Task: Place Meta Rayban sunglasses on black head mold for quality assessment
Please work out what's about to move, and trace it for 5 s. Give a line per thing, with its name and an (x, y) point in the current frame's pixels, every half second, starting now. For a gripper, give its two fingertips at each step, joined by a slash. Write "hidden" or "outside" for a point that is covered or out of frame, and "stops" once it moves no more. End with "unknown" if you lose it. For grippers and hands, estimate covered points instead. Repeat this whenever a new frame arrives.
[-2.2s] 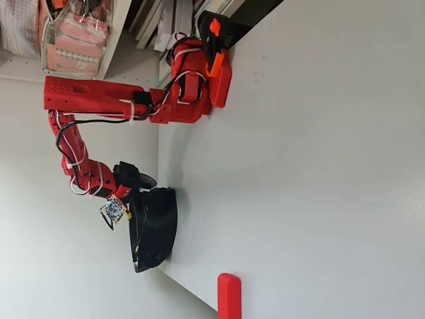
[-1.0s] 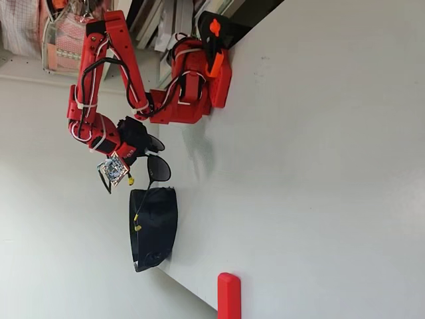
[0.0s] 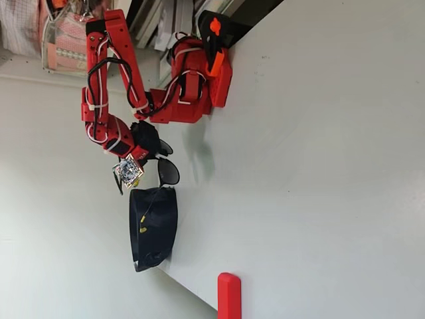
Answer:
black sunglasses with yellow tips: (157, 179) (157, 179) (158, 182) (160, 189) (161, 197) (158, 198) (156, 199) (155, 200) (153, 203) (149, 208) (146, 211)
black two-finger gripper: (167, 159)/(164, 156) (167, 158)/(164, 156) (166, 161)/(163, 158) (167, 169)/(165, 166) (168, 177)/(165, 175) (165, 178)/(163, 176) (163, 179)/(160, 176) (163, 180)/(161, 178) (163, 183)/(160, 180) (158, 187)/(155, 185) (155, 190)/(152, 188)

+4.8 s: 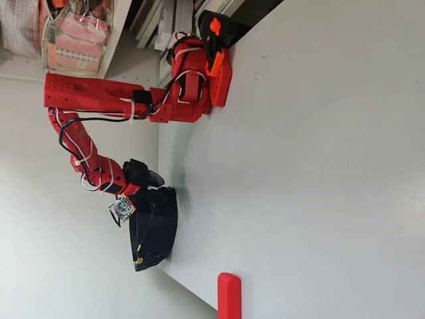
black two-finger gripper: (157, 189)/(154, 187) (151, 191)/(149, 189) (153, 192)/(150, 189) (154, 192)/(151, 190) (151, 191)/(148, 188) (143, 186)/(139, 182) (135, 180)/(130, 177) (142, 183)/(137, 178) (155, 188)/(148, 182) (155, 196)/(147, 185) (152, 190)/(145, 174)

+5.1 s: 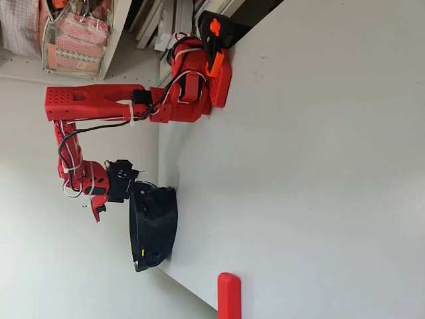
black two-finger gripper: (151, 189)/(144, 172) (148, 193)/(141, 178) (145, 198)/(139, 185) (143, 193)/(136, 178) (141, 189)/(135, 174) (142, 191)/(136, 180) (143, 193)/(137, 182) (144, 193)/(138, 183) (145, 193)/(139, 182) (145, 185)/(140, 172) (150, 190)/(145, 176)

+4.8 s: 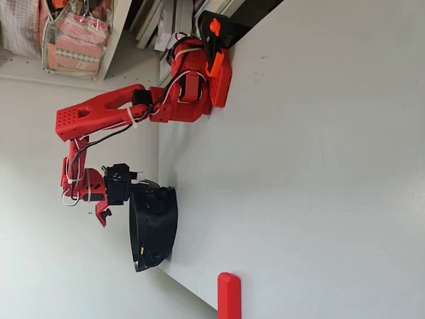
black two-finger gripper: (148, 188)/(143, 173) (154, 194)/(148, 181) (155, 195)/(149, 183) (146, 196)/(140, 184) (138, 197)/(131, 185) (142, 198)/(136, 187) (140, 198)/(133, 186) (102, 200)/(89, 198) (64, 201)/(44, 210) (64, 192)/(35, 209) (97, 180)/(63, 197)

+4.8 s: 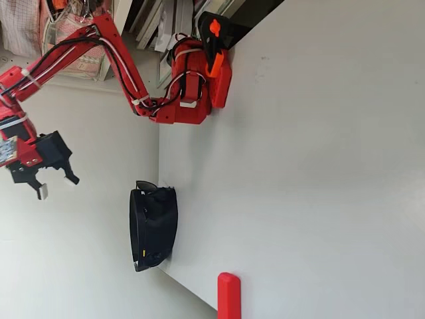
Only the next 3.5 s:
black two-finger gripper: (77, 182)/(42, 199) (128, 177)/(96, 194) (167, 176)/(139, 196) (184, 181)/(170, 193) (186, 184)/(180, 189) stops

